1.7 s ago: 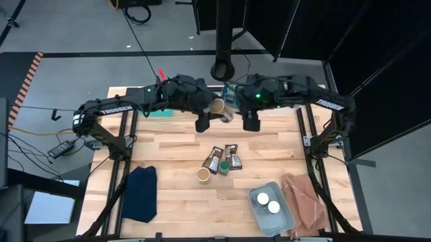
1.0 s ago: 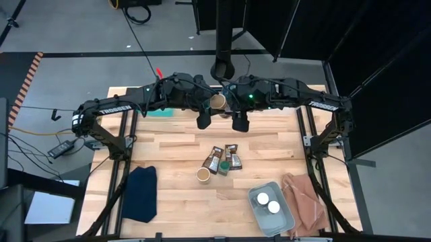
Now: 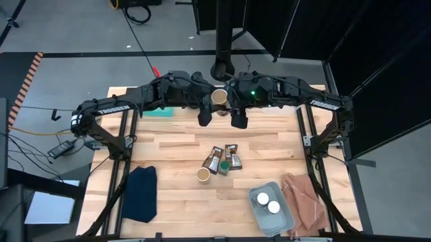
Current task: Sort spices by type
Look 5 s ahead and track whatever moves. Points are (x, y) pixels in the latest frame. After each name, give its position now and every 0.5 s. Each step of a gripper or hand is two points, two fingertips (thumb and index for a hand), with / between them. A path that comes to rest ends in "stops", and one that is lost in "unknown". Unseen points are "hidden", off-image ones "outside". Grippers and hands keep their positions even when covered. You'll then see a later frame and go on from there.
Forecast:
spice jar with tan lid: (220, 101) (219, 99) (219, 101) (219, 111) (214, 122) (212, 127) (212, 128) (207, 131) (202, 134) stops
robot's left gripper: (222, 92)/(226, 105) (223, 89)/(227, 102) (223, 89)/(227, 102) (223, 96)/(226, 109) (219, 114)/(218, 127) (218, 116)/(217, 129) (218, 119)/(216, 132) (216, 121)/(214, 133) (208, 127)/(204, 140) (203, 128)/(200, 140) (204, 130)/(201, 142)
robot's right gripper: (221, 112)/(223, 98) (218, 109)/(220, 95) (223, 109)/(225, 94) (242, 104)/(242, 89) (230, 128)/(225, 114) (222, 130)/(217, 116) (220, 130)/(215, 117) (217, 132)/(209, 116) (213, 140)/(204, 125) (206, 145)/(196, 131) (204, 145)/(194, 130)

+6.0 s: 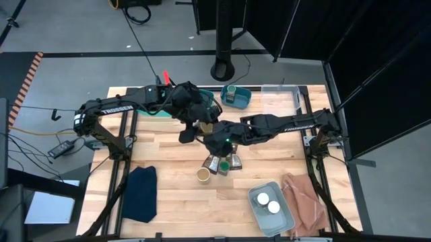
spice jar with tan lid: (204, 131) (204, 129) (203, 130) (202, 132) (201, 134) (202, 132) (202, 130) (202, 131) (205, 133) (215, 128) (230, 110)
robot's left gripper: (208, 123)/(206, 136) (210, 122)/(208, 135) (211, 124)/(207, 137) (210, 128)/(205, 141) (210, 129)/(205, 141) (211, 123)/(207, 137) (209, 117)/(207, 133) (203, 112)/(202, 129) (196, 108)/(196, 124) (187, 95)/(191, 111) (172, 83)/(178, 98)
robot's right gripper: (206, 136)/(200, 119) (211, 135)/(207, 118) (207, 137)/(201, 120) (207, 141)/(200, 124) (206, 140)/(201, 128) (207, 139)/(201, 126) (207, 137)/(202, 124) (208, 136)/(203, 123) (212, 136)/(208, 122) (220, 130)/(217, 117) (233, 111)/(232, 99)

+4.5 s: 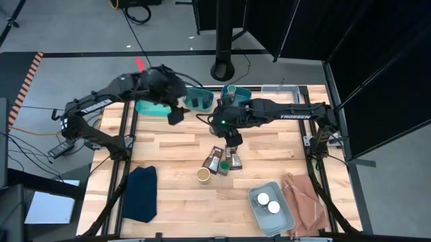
spice jar with tan lid: (215, 128) (230, 110) hidden hidden hidden hidden hidden hidden hidden (272, 95) (272, 95)
human hand: outside outside (313, 230)/(325, 227) (312, 230)/(324, 226) (310, 229)/(322, 225) (308, 229)/(320, 225) (305, 235)/(319, 231) (303, 240)/(318, 236) outside outside outside
robot's left gripper: (187, 95)/(191, 111) (172, 83)/(178, 98) (170, 87)/(177, 101) (175, 82)/(182, 96) (175, 82)/(183, 96) (175, 82)/(183, 96) (174, 82)/(183, 95) (179, 89)/(185, 103) (177, 100)/(181, 114) (176, 127)/(173, 144) (174, 132)/(172, 148)
robot's right gripper: (220, 130)/(217, 117) (233, 111)/(232, 99) (255, 88)/(258, 77) (270, 88)/(275, 78) (269, 95)/(274, 85) (269, 98)/(274, 88) (272, 99)/(277, 86) (251, 106)/(254, 94) (224, 147)/(221, 131) (205, 168)/(204, 152) (200, 180)/(198, 165)

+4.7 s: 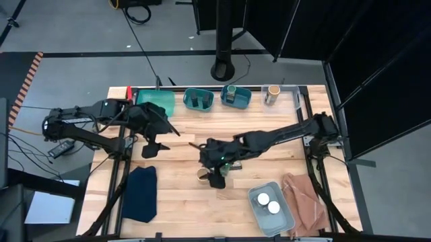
spice jar with tan lid: (203, 175) (203, 175) (203, 175) (203, 175) hidden hidden hidden (222, 126) hidden hidden hidden
robot's left gripper: (173, 132)/(170, 149) (176, 131)/(175, 147) (176, 128)/(176, 144) (176, 128)/(176, 144) (176, 127)/(176, 143) (176, 127)/(176, 143) (176, 125)/(177, 141) (178, 123)/(179, 139) (181, 119)/(183, 133) (183, 115)/(186, 130) (187, 105)/(192, 119)
robot's right gripper: (200, 177)/(200, 162) (204, 183)/(200, 168) (204, 182)/(199, 167) (202, 185)/(198, 169) (202, 184)/(198, 169) (202, 184)/(199, 171) (204, 180)/(202, 168) (212, 143)/(213, 130) (254, 95)/(262, 84) (281, 88)/(292, 81) (283, 95)/(294, 91)

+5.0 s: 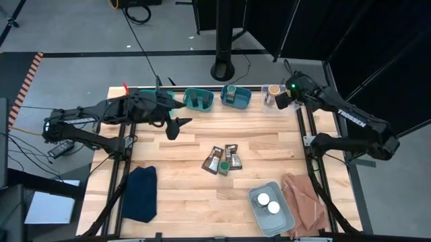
robot's right gripper: (283, 95)/(294, 91) (278, 93)/(289, 91) (277, 94)/(288, 93) (277, 95)/(289, 93) (276, 95)/(287, 93) (264, 83)/(272, 77) (236, 132)/(237, 120) (221, 167)/(220, 154) (221, 174)/(220, 160) (221, 176)/(222, 163) (220, 170)/(222, 163)

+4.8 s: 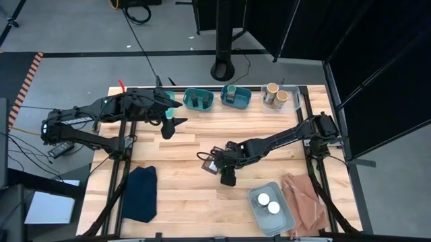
small spice jar with green lid: (223, 168) hidden hidden hidden hidden (241, 98) stops
robot's left gripper: (183, 104)/(187, 118) (183, 104)/(188, 118) (184, 103)/(189, 116) (183, 98)/(189, 110) (182, 96)/(189, 108) (182, 96)/(190, 108) (185, 99)/(192, 111) (185, 100)/(192, 112) (190, 82)/(189, 93) (122, 68)/(109, 87) (152, 84)/(145, 101)
robot's right gripper: (221, 172)/(222, 164) (217, 157)/(220, 150) (235, 103)/(241, 98) (236, 97)/(243, 94) (239, 94)/(246, 93) (240, 93)/(248, 92) (235, 93)/(242, 91) (225, 84)/(229, 79) (232, 38)/(235, 30) (283, 29)/(287, 20) (270, 74)/(271, 65)

